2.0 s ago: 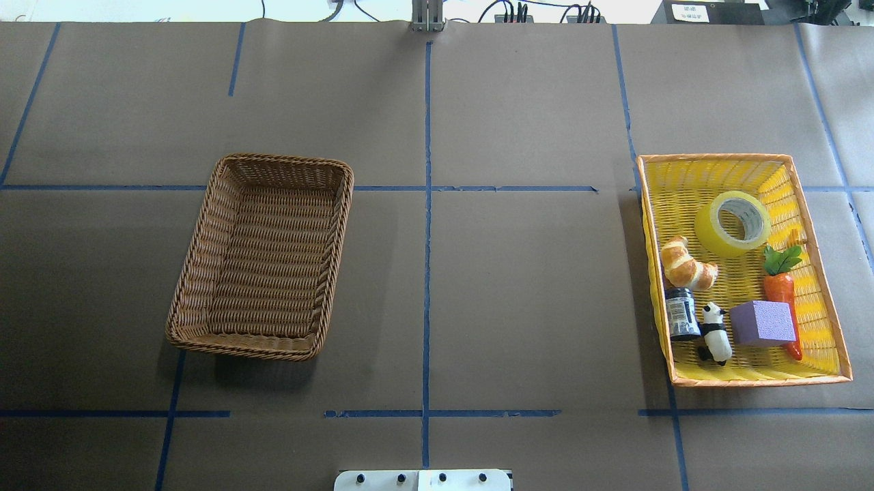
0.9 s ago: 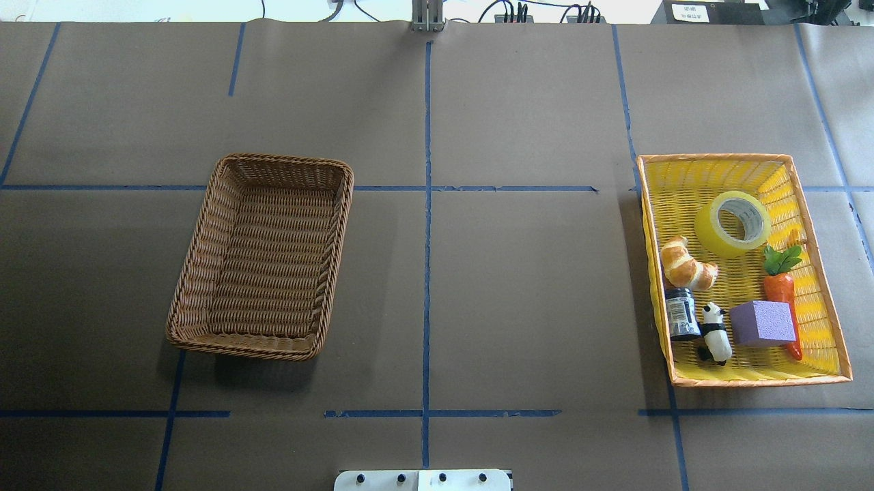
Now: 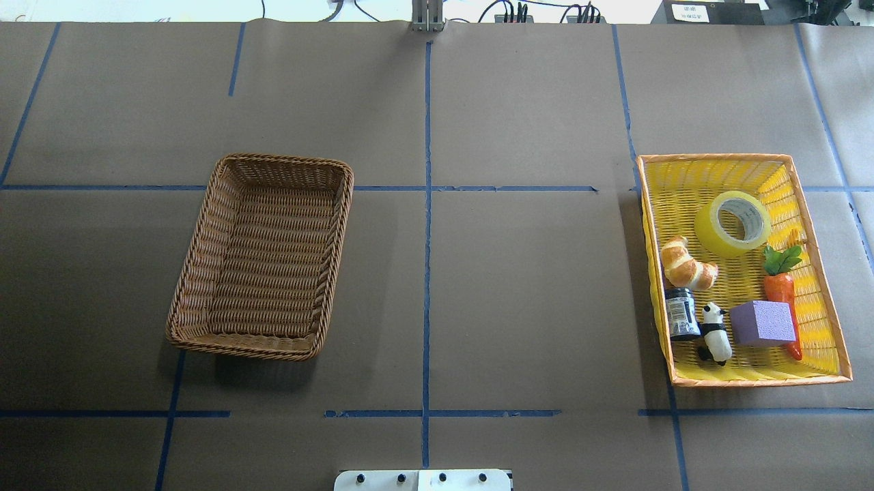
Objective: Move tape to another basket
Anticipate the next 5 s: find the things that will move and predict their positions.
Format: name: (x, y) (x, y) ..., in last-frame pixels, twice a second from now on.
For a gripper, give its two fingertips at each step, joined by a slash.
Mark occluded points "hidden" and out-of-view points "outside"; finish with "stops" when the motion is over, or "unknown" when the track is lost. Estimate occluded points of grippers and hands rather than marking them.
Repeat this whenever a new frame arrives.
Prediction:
yellow tape roll: (732, 224) (732, 224) (732, 224) (732, 224) (731, 223) (712, 206) (693, 189) (674, 172) (584, 199) (499, 215) (466, 210)
robot's left gripper: outside outside outside outside outside outside outside outside (145, 131)/(189, 107) (287, 140)/(328, 100) (332, 145)/(352, 86)
robot's right gripper: outside (809, 195)/(855, 189) (747, 197)/(792, 193) (739, 214)/(782, 210) (741, 220)/(774, 217) (748, 223)/(757, 222) (735, 198)/(743, 198) (695, 179)/(703, 182) (604, 210)/(611, 215) (515, 234)/(522, 240) (481, 230)/(486, 239)

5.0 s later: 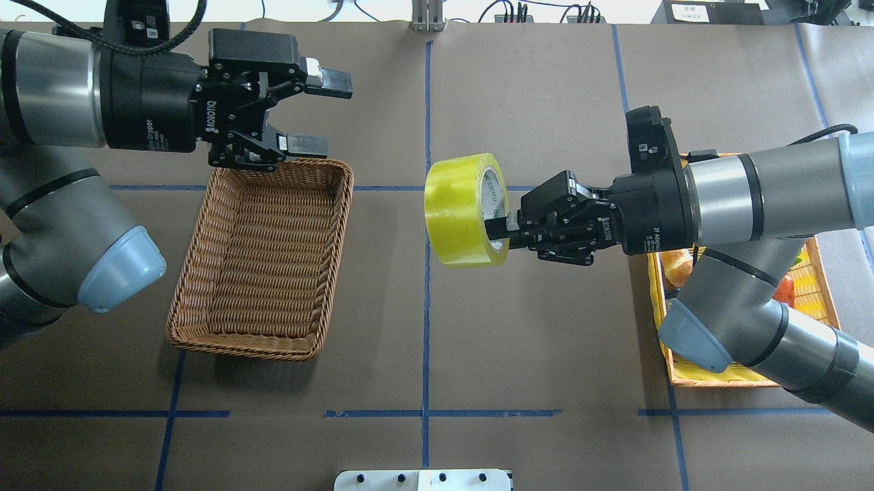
yellow tape roll: (467, 210) (447, 209) (427, 208) (407, 207) (395, 219) (387, 224) (380, 218) (349, 213) (317, 212) (273, 231) (259, 264)
robot's left gripper: (330, 144)/(351, 86) (374, 172)/(365, 93) (377, 172)/(352, 77) (381, 176)/(354, 80) (392, 190)/(370, 105) (403, 187)/(394, 147) (394, 171)/(394, 169) (365, 163)/(365, 161) (334, 186)/(335, 185) (302, 207)/(303, 207) (288, 255)/(289, 255)
robot's right gripper: (483, 231)/(488, 240) (446, 223)/(450, 235) (433, 225)/(436, 238) (418, 244)/(422, 257) (409, 257)/(413, 270) (407, 256)/(412, 272) (419, 233)/(435, 289) (464, 223)/(475, 283) (553, 173)/(566, 223) (616, 139)/(639, 181) (632, 142)/(655, 183)

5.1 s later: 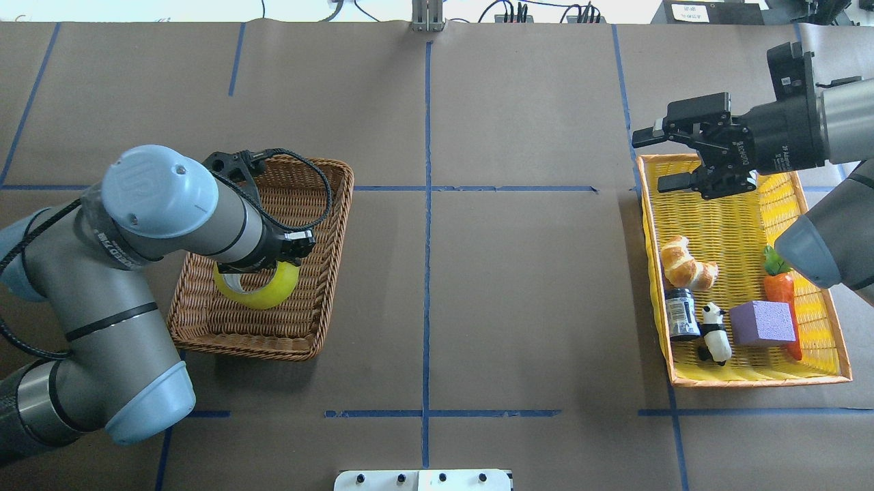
yellow tape roll: (257, 271) (258, 260) (259, 254) (263, 253) stops
robot's left gripper: (290, 261)/(290, 260) (290, 252)/(290, 251) (292, 247)/(293, 247) (291, 247)/(296, 247) (277, 238)/(303, 234) (160, 165)/(218, 162) outside outside outside outside outside
robot's right gripper: (632, 142)/(655, 183) (630, 144)/(653, 184) (625, 146)/(650, 186) (619, 148)/(643, 188) (627, 141)/(651, 181) (669, 115)/(699, 152) (745, 120)/(785, 139) outside outside outside outside

